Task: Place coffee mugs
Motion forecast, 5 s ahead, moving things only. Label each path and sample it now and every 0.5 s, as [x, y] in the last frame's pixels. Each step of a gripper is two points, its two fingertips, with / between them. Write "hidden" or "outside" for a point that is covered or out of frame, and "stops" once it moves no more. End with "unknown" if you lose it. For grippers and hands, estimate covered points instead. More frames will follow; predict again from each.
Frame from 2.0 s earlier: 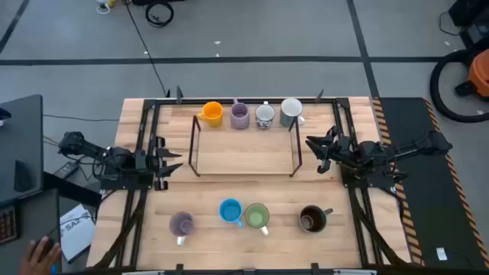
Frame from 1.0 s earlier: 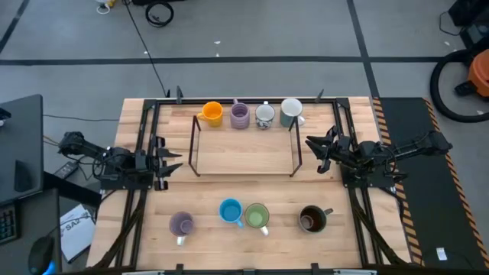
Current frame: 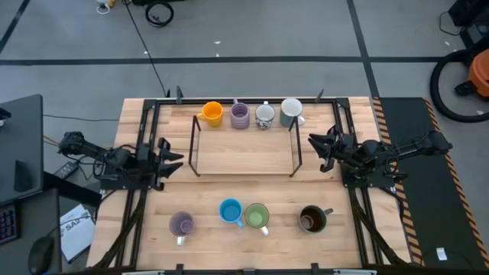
robot's right gripper: [309, 138]/[309, 134] [311, 130]/[312, 126] [305, 118]/[306, 114] [282, 113]/[284, 109] [263, 106]/[265, 102] [255, 103]/[256, 100] [248, 106]/[250, 100] [255, 108]/[257, 102] [277, 103]/[280, 98] [289, 105]/[292, 101] [287, 108]/[290, 104]

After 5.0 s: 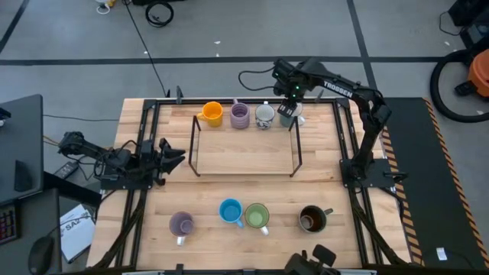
pale teal mug with white interior: [292, 113] [292, 113] [292, 113] [292, 113] [292, 113] [291, 111] [290, 109] [290, 106] [291, 92] [283, 95] [281, 107]
robot's right gripper: [287, 108]/[290, 104] [283, 110]/[286, 105] [283, 112]/[285, 107] [283, 117]/[286, 112] [284, 120]/[286, 116] [284, 118]/[285, 117] [285, 118]/[286, 117] [283, 113]/[283, 112] [283, 101]/[284, 100] [275, 103]/[276, 102] [268, 117]/[269, 116]

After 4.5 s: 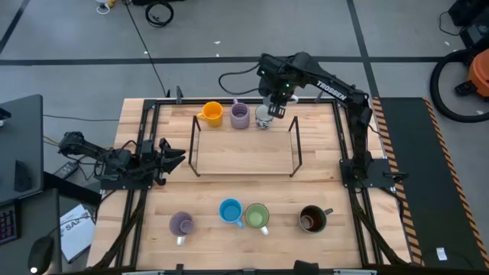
pale teal mug with white interior: [283, 95] [281, 107] [279, 118] [277, 129] [280, 129] [282, 129] stops
robot's right gripper: [275, 103]/[276, 102] [268, 117]/[269, 116] [270, 135]/[270, 134] [274, 140]/[274, 139] [276, 140]/[276, 139] [281, 141]/[281, 140] [281, 139]/[281, 137] [281, 140]/[281, 138] [282, 142]/[282, 137] [280, 137]/[280, 130] [273, 130]/[274, 123]

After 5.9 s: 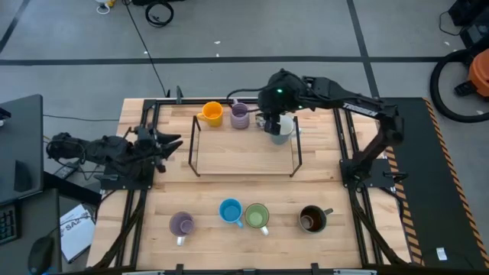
robot's left gripper: [182, 135]/[184, 141] [191, 134]/[193, 140] [191, 133]/[194, 140] [195, 139]/[197, 145] [196, 140]/[198, 146] [208, 121]/[211, 127] [222, 111]/[225, 116] [222, 109]/[224, 114] [218, 115]/[219, 120] stops
robot's right gripper: [257, 115]/[258, 108] [266, 116]/[267, 108] [261, 116]/[263, 108] [258, 119]/[260, 111] [254, 116]/[255, 109] [259, 110]/[261, 103] [267, 108]/[270, 100] [270, 108]/[272, 100] stops

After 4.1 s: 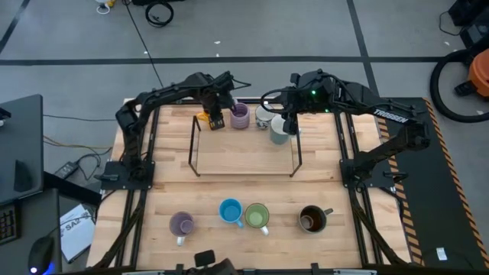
yellow mug: [212, 114] [212, 114] [212, 114] [212, 113] [212, 112] [212, 111] [208, 107] [212, 109] [219, 124] [217, 133] [211, 132]
robot's left gripper: [218, 115]/[219, 121] [217, 114]/[217, 120] [216, 114]/[217, 120] [216, 116]/[218, 121] [217, 117]/[219, 122] [216, 118]/[217, 119] [212, 115]/[212, 117] [217, 114]/[217, 115] [226, 136]/[226, 138] [222, 144]/[222, 145] [216, 141]/[217, 142]
robot's right gripper: [270, 110]/[271, 102] [270, 112]/[271, 104] [270, 112]/[271, 104] [270, 112]/[271, 104] [270, 112]/[271, 104] [270, 112]/[271, 104] [270, 112]/[272, 104] [274, 110]/[275, 102] [282, 106]/[283, 98] stops

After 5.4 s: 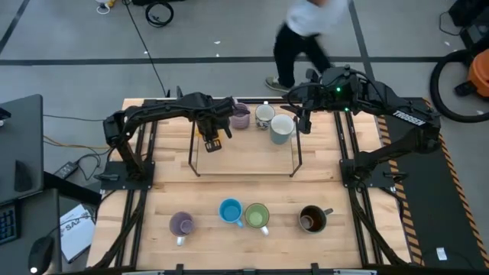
robot's left gripper: [213, 137]/[213, 138] [213, 135]/[213, 137] [212, 136]/[212, 138] [211, 135]/[211, 137] [211, 136]/[211, 138] [211, 135]/[212, 139] [209, 132]/[211, 140] [213, 126]/[215, 134] [231, 115]/[233, 123] [240, 112]/[241, 120] [246, 111]/[248, 118]

